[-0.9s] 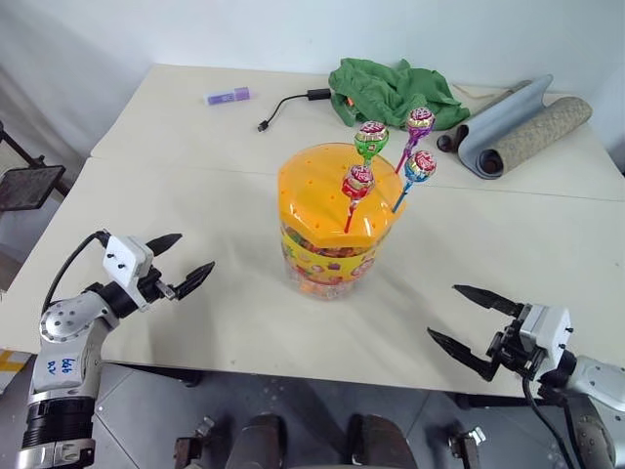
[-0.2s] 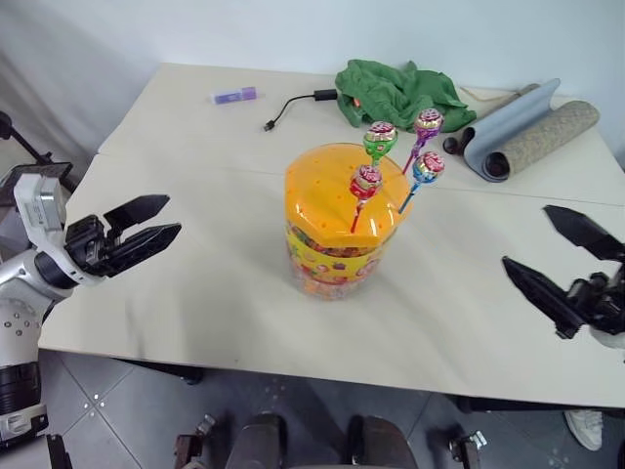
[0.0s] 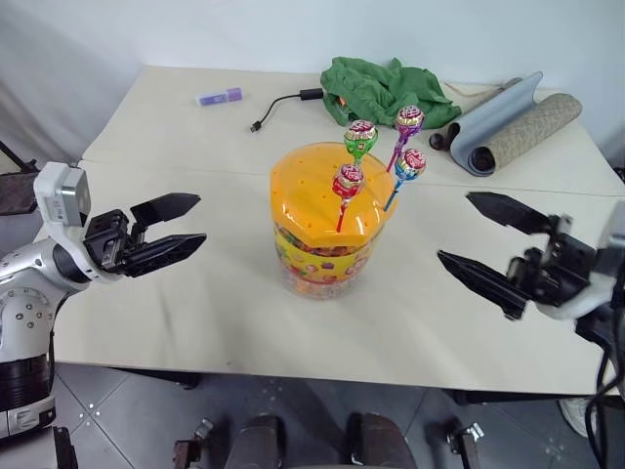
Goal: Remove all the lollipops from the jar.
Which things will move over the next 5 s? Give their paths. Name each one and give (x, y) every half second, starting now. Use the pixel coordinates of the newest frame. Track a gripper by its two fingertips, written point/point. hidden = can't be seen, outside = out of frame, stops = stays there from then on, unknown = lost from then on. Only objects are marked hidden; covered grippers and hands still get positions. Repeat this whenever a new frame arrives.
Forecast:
blue lollipop: (405, 174) (413, 175) (514, 119) (524, 279) (482, 258) stops
purple lollipop: (405, 132) (413, 133) (421, 136) (416, 135) (418, 130) (437, 110) (468, 173) (503, 258) (528, 310) (523, 309) (528, 310)
green lollipop: (359, 150) (368, 150) (378, 151) (368, 150) (367, 150) (377, 149) (376, 149) (373, 149) (375, 148) (374, 145) (530, 187)
red lollipop: (347, 191) (353, 192) (359, 195) (353, 192) (352, 193) (361, 196) (361, 195) (360, 194) (362, 192) (358, 188) (382, 190)
left gripper: (201, 197)/(207, 235) (221, 194)/(227, 238) (223, 194)/(228, 244) (245, 238)/(240, 298) (231, 209)/(236, 262) (222, 200)/(230, 249) (226, 204)/(232, 254) (233, 211)/(237, 264) (233, 211)/(237, 265) (232, 212)/(238, 266) (264, 241)/(262, 303)
right gripper: (466, 195)/(436, 252) (401, 167)/(384, 201) (495, 114)/(487, 122) (520, 255)/(513, 265) (469, 156)/(456, 183) (423, 123)/(416, 133) (427, 133)/(419, 148) (444, 153)/(433, 179) (408, 165)/(401, 194) (365, 159)/(362, 170) (521, 196)/(516, 202)

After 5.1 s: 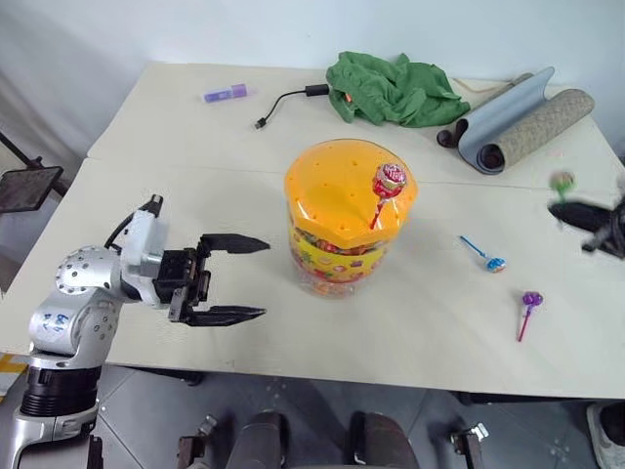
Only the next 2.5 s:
green lollipop: (561, 195) (577, 249) (576, 262) (576, 274) (574, 271) (571, 269)
red lollipop: (387, 191) (382, 189) (386, 191) (394, 197) (549, 217) (559, 268)
left gripper: (270, 246)/(267, 311) (263, 243)/(261, 303) (251, 231)/(253, 288) (245, 221)/(250, 278) (274, 241)/(269, 304) (281, 252)/(272, 313)
right gripper: (552, 203)/(547, 208) (503, 233)/(500, 243) (416, 218)/(414, 237) (349, 208)/(348, 217) (520, 220)/(517, 226) (562, 264)/(550, 274)

